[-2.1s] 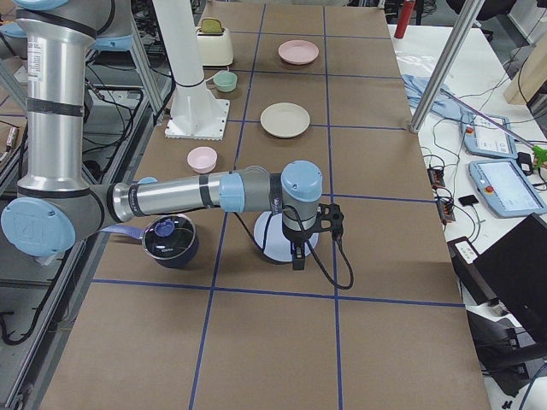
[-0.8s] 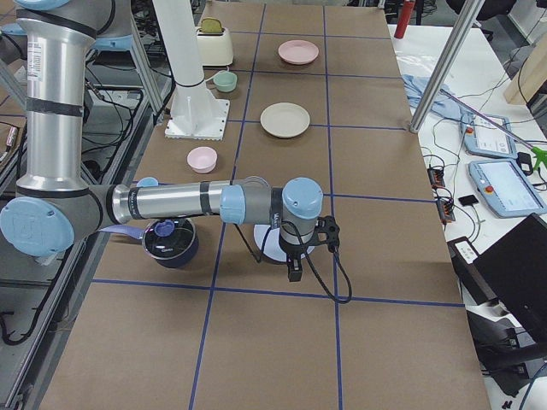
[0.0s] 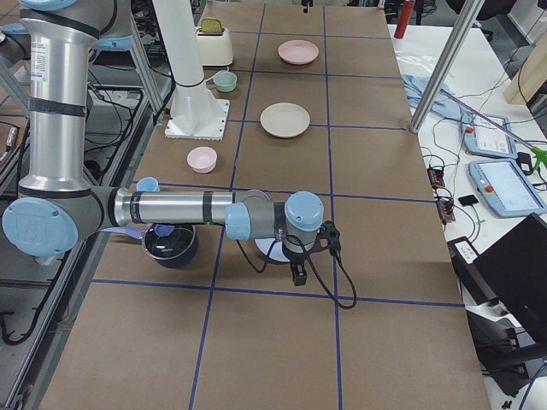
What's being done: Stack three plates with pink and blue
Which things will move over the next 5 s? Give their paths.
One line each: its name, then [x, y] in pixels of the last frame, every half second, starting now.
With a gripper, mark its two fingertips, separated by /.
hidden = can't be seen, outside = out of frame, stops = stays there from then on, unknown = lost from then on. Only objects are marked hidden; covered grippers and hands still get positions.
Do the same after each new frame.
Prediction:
pink plate: [298, 52] [298, 52] [298, 52] [298, 52] [298, 52] [300, 53] [302, 55] [302, 62] [297, 82] [292, 94] [288, 107]
robot's left gripper: [310, 8]/[305, 14] [308, 22]/[303, 28] [304, 32]/[300, 38] [304, 38]/[299, 43] [303, 42]/[299, 47] [302, 47]/[300, 49] [302, 48]/[302, 48] [306, 52]/[306, 52] [294, 79]/[294, 79] [285, 94]/[285, 94] [286, 99]/[286, 99]

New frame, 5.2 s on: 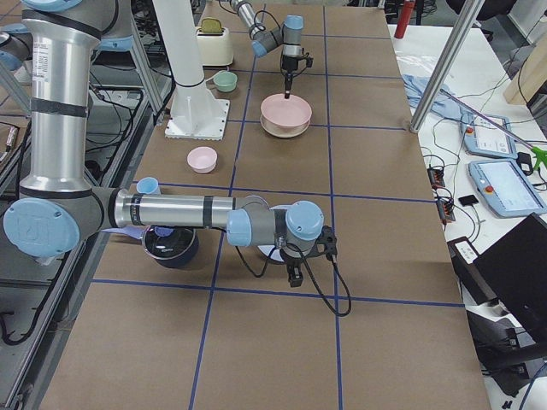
blue plate: [285, 234] [285, 234] [285, 234] [285, 234] [287, 233] [290, 231] [292, 224] [296, 180] [292, 140] [284, 116] [285, 114]
robot's left gripper: [287, 100]/[287, 100] [288, 96]/[288, 98] [292, 82]/[292, 84] [296, 80]/[295, 82] [296, 80]/[295, 82] [296, 80]/[295, 82] [296, 80]/[296, 82] [297, 77]/[296, 79] [300, 70]/[297, 73] [303, 66]/[300, 69] [303, 66]/[300, 69]
robot's right gripper: [286, 250]/[292, 279] [286, 248]/[292, 276] [287, 247]/[291, 273] [292, 248]/[294, 272] [295, 248]/[297, 269] [295, 251]/[297, 268] [297, 254]/[297, 256] [301, 215]/[301, 216] [290, 154]/[290, 155] [274, 127]/[273, 128] [274, 124]/[273, 125]

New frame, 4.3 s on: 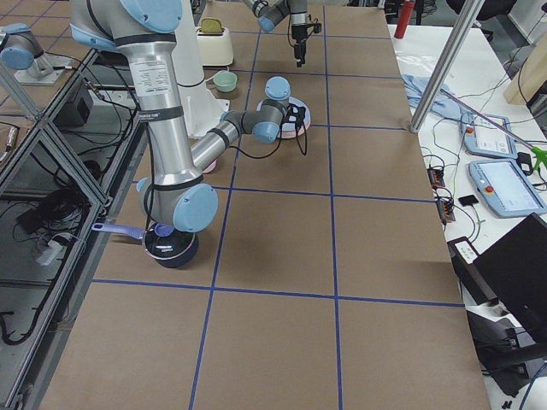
robot's left gripper: [303, 66]/[299, 69] [303, 66]/[300, 69] [303, 66]/[300, 69] [303, 66]/[300, 69] [303, 67]/[300, 70] [305, 60]/[301, 64] [309, 35]/[302, 41] [312, 16]/[304, 23] [314, 5]/[306, 12] outside/[309, 2] outside
robot's right gripper: [277, 132]/[277, 133] [272, 124]/[272, 125] [276, 125]/[276, 126] [278, 126]/[278, 127] [280, 125]/[278, 133] [293, 137]/[287, 155] [300, 183]/[299, 203] [300, 222]/[306, 245] [298, 244]/[305, 271] [298, 245]/[306, 274] [300, 248]/[308, 276]

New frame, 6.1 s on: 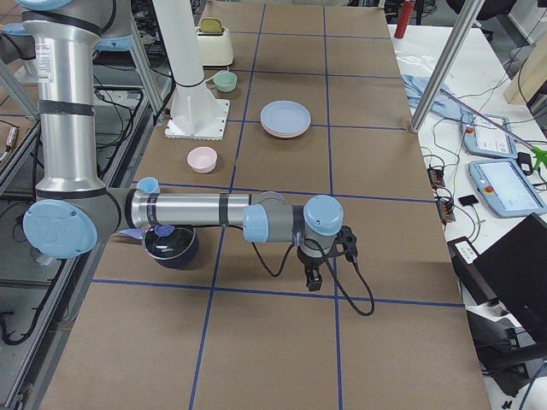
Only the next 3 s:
robot's right gripper: [304, 255]/[310, 284] [307, 254]/[313, 283] [309, 253]/[315, 282] [313, 250]/[319, 279] [317, 247]/[324, 276] stops

